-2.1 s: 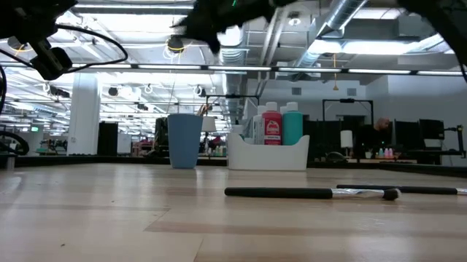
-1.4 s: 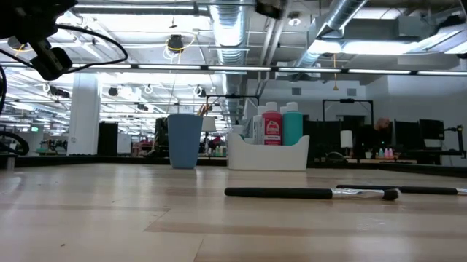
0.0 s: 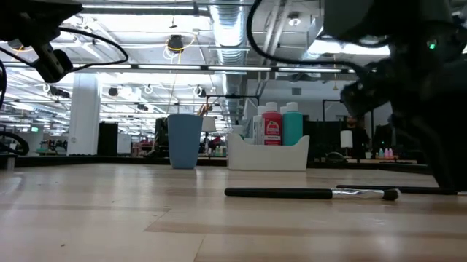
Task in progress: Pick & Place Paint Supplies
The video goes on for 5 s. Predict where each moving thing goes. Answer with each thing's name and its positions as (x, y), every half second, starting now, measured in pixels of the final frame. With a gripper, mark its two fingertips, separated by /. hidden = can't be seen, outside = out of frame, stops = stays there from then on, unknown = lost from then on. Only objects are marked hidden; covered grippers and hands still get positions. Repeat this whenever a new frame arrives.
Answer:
thin black paintbrush: (416, 191) (412, 188) (402, 181) (390, 181) (387, 186) (374, 184) (353, 182) (331, 180) (316, 185) (309, 187) (307, 188)
robot's left gripper: (80, 8)/(80, 8) (80, 7)/(80, 6) (80, 4)/(79, 4) (82, 5)/(82, 4) (102, 11)/(102, 10) (117, 21)/outside (117, 17)/outside (118, 16)/outside (153, 39)/(151, 17) (224, 52)/(221, 30) (284, 60)/(276, 37)
robot's right gripper: (466, 188)/(452, 185) (463, 200)/(460, 199) (432, 182)/(432, 182) (424, 171)/(424, 171) (426, 164)/(425, 164) (427, 195)/(419, 192) (418, 196)/(418, 196) (380, 165)/(380, 165) (345, 130)/(345, 130) outside outside

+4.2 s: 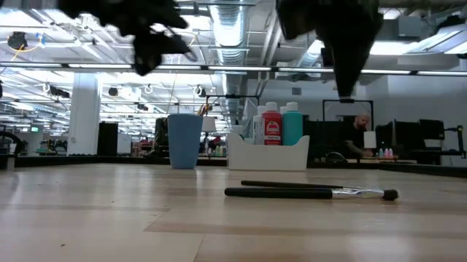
thin black paintbrush: (311, 187) (308, 188) (307, 188) (307, 188) (307, 188) (307, 188) (294, 183) (259, 118) (229, 81) (208, 88) (195, 98)
robot's left gripper: (184, 51)/(183, 29) (238, 56)/(231, 34) (312, 85)/(305, 65) (341, 158)/(341, 150) (346, 166)/(345, 162) (344, 191)/(344, 193) (330, 206)/(330, 206) (308, 100)/(308, 100) (215, 47)/(215, 47) (202, 61)/(202, 61) (207, 90)/(207, 90)
robot's right gripper: (345, 102)/(345, 103) outside outside outside outside outside outside outside outside outside outside

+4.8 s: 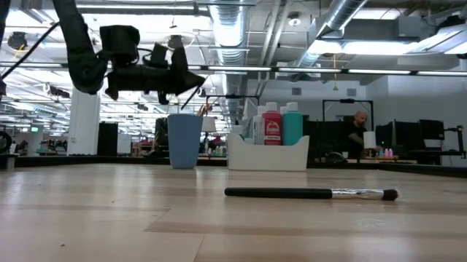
thin black paintbrush: (195, 92) (194, 106) (194, 119) (193, 127) stops
thick black paintbrush: (312, 194) (312, 194) (312, 194) (312, 194) (312, 194) (312, 194) (302, 191) (278, 185) (264, 181) stops
robot's left gripper: (205, 78)/(205, 78) (207, 89)/(208, 88) (212, 76)/(214, 69) (209, 42)/(206, 24) (222, 49)/(220, 29) outside outside outside (198, 42)/(198, 25) (284, 102)/(290, 91) (297, 146)/(306, 140)
robot's right gripper: outside outside outside (381, 9)/(381, 9) (402, 68)/(402, 68) (434, 215)/(433, 215) (340, 199)/(340, 199) (270, 181)/(270, 181) (346, 41)/(346, 41) outside outside

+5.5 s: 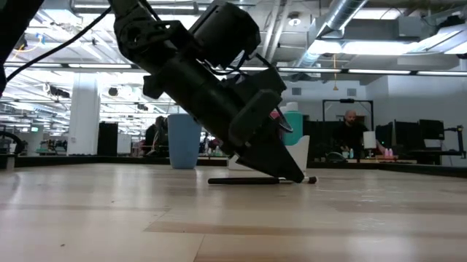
thick black paintbrush: (262, 180) (240, 144) (218, 107) (196, 70) (198, 86) (199, 105) (193, 127) stops
robot's left gripper: (291, 181)/(300, 181) (290, 196)/(291, 195) (262, 99)/(262, 99) (208, 57)/(209, 57) (212, 78)/(212, 78) (213, 87)/(214, 87) (212, 91)/(215, 87) (183, 31)/(183, 29) (135, 21)/(135, 21) (136, 13)/(136, 13) outside
robot's right gripper: outside outside outside (382, 1)/(382, 1) (376, 4)/(376, 4) (373, 7)/(373, 7) (375, 9)/(375, 9) outside outside outside outside

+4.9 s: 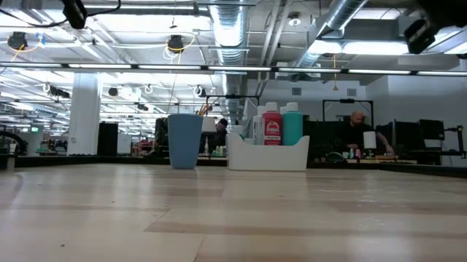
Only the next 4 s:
robot's left gripper: outside (107, 16)/(107, 16) (105, 36)/(105, 36) stops
robot's right gripper: outside (396, 31)/(396, 31) (387, 53)/(387, 53) (374, 61)/(374, 61) stops

